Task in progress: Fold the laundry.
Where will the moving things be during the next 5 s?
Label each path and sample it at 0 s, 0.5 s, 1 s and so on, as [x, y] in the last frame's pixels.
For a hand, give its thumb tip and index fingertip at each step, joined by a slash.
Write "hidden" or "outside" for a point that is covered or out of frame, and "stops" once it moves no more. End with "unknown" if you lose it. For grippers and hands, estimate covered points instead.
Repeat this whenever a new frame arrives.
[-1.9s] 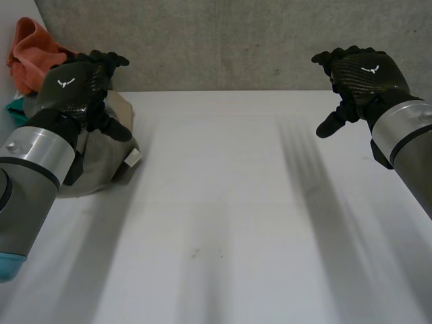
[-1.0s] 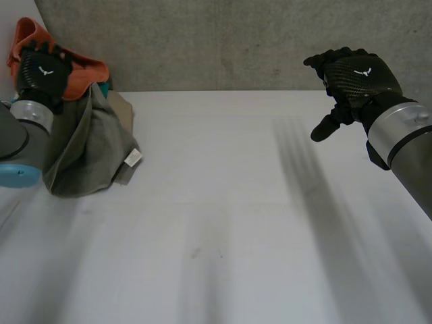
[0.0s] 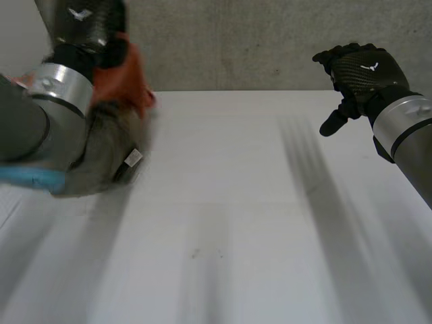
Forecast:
orange towel: [108, 76] [219, 201] [219, 201] [221, 204] [192, 177] [240, 161] [243, 167] [247, 173] [251, 179] [243, 180] [240, 181]
left robot hand: [122, 47]/[120, 26] [248, 198]/[272, 120] [159, 229]/[180, 180] [168, 184]/[179, 163] [141, 84]/[147, 63] [110, 99]/[113, 80] [118, 119]/[121, 101] [126, 139]/[130, 122] [134, 159]/[139, 142] [124, 164]/[132, 146] [108, 151]/[115, 132]
right robot hand: [323, 132]/[315, 58] [321, 167]/[298, 103] [321, 242]/[290, 181] [321, 241]/[298, 180] [269, 257]/[256, 205] [373, 140]/[350, 119] [372, 163]/[346, 135] [371, 186]/[343, 152] [370, 209]/[340, 168] [311, 178]/[276, 147] [329, 149]/[305, 130]

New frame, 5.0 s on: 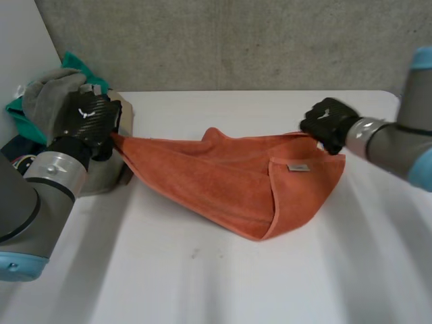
orange towel: [240, 181] [236, 179] [233, 178] [231, 176] [231, 173] [256, 192] [271, 108] [265, 124] [259, 177] [255, 174] [251, 208]
left robot hand: [108, 151]/[115, 132] [109, 154]/[117, 135] [109, 157]/[118, 138] [109, 159]/[118, 140] [107, 155]/[115, 136] [116, 155]/[124, 140] [118, 93]/[122, 76] [129, 124]/[134, 107] [136, 170]/[142, 154] [129, 173]/[137, 155] [101, 248]/[114, 229]
right robot hand: [329, 149]/[305, 130] [323, 161]/[299, 140] [316, 172]/[292, 150] [314, 178]/[290, 156] [330, 163]/[308, 143] [392, 163]/[372, 144] [417, 93]/[403, 70] [393, 139]/[379, 111] [376, 208]/[346, 178] [385, 197]/[355, 175] [431, 219]/[424, 196]

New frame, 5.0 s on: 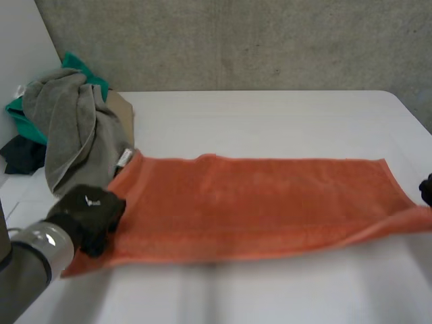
orange towel: [251, 208] [269, 127] [257, 104] [265, 138] [273, 172] [277, 193] [275, 191] [273, 190] [273, 189] [298, 193] [262, 192]
left robot hand: [101, 248]/[114, 229] [126, 86]/[134, 68] [134, 113]/[140, 97] [145, 136]/[153, 115] [156, 158]/[167, 134] [161, 165]/[172, 137] [155, 148]/[166, 115] [149, 152]/[163, 112] [151, 172]/[164, 119] [147, 168]/[159, 111] [147, 172]/[159, 113]
right robot hand: [431, 219]/[424, 196] [427, 81]/[414, 60] [391, 113]/[381, 95] [391, 132]/[381, 111] [391, 151]/[381, 127] [388, 157]/[378, 127] [378, 144]/[368, 103] [385, 159]/[370, 111] [417, 197]/[402, 170] [426, 162]/[411, 139] [235, 195]/[218, 182]

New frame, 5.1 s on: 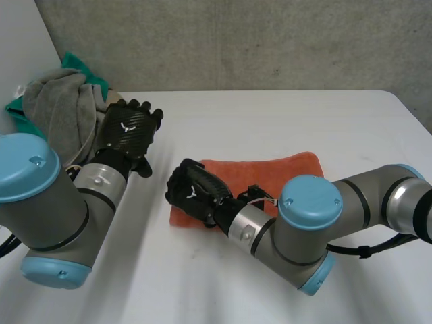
orange towel: [251, 192] [257, 194] [236, 195] [215, 197] [219, 199] [217, 200] [215, 200] [249, 177] [378, 127] [404, 138] [405, 139]
left robot hand: [147, 173]/[159, 114] [201, 182]/[222, 127] [179, 175]/[196, 116] [156, 168]/[169, 105] [194, 221]/[199, 165] [190, 204]/[207, 142] [194, 207]/[216, 144] [192, 198]/[213, 134] [196, 181]/[216, 119] [198, 171]/[217, 109] [144, 130]/[156, 68]
right robot hand: [187, 207]/[169, 196] [323, 220]/[299, 169] [273, 208]/[242, 155] [223, 195]/[186, 140] [242, 213]/[224, 161] [265, 203]/[253, 145] [242, 236]/[230, 186] [275, 179]/[273, 149] [379, 132]/[400, 101] outside [372, 122]/[368, 59]

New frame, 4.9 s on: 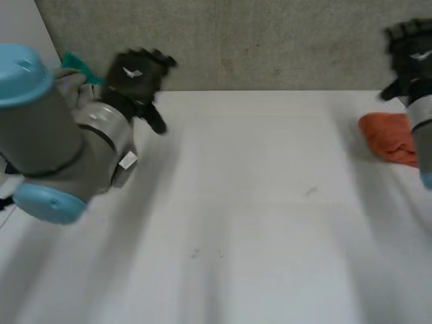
gray towel: [82, 135] [82, 135] [139, 121] [236, 183] [285, 227] [281, 199] [273, 132] [271, 169] [259, 186] [246, 197] [233, 199]
left robot hand: [162, 130]/[174, 63] [72, 128]/[85, 88] [128, 109]/[138, 81] [195, 162]/[217, 114] [243, 244]/[274, 189] [238, 213]/[260, 175] [175, 141]/[184, 94] [191, 168]/[206, 118] [177, 179]/[187, 146] [168, 200]/[176, 177] [166, 237]/[176, 211]
right robot hand: [383, 97]/[387, 32] [325, 222]/[288, 166] [341, 202]/[312, 141] [351, 188]/[327, 125] [352, 227]/[316, 173] [343, 185]/[324, 163] [342, 133]/[327, 106] [328, 193]/[303, 164] [343, 193]/[321, 169] [348, 186]/[328, 165] [336, 170]/[318, 148]

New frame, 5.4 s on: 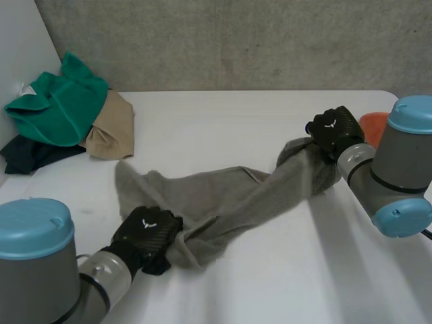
gray towel: [223, 201] [221, 209] [220, 215] [225, 123] [233, 58] [248, 166] [246, 166] [246, 159] [251, 121] [257, 84] [262, 54]
left robot hand: [165, 267]/[176, 239] [148, 223]/[162, 190] [138, 192]/[155, 159] [134, 138]/[148, 110] [134, 106]/[145, 77] [153, 211]/[179, 162] [142, 222]/[159, 177] [134, 231]/[143, 188] outside outside outside
right robot hand: [327, 157]/[311, 134] [331, 158]/[313, 132] [335, 158]/[315, 129] [346, 103]/[332, 75] [355, 77]/[347, 49] [354, 185]/[337, 140] [334, 182]/[319, 150] [318, 180]/[304, 158] outside outside outside

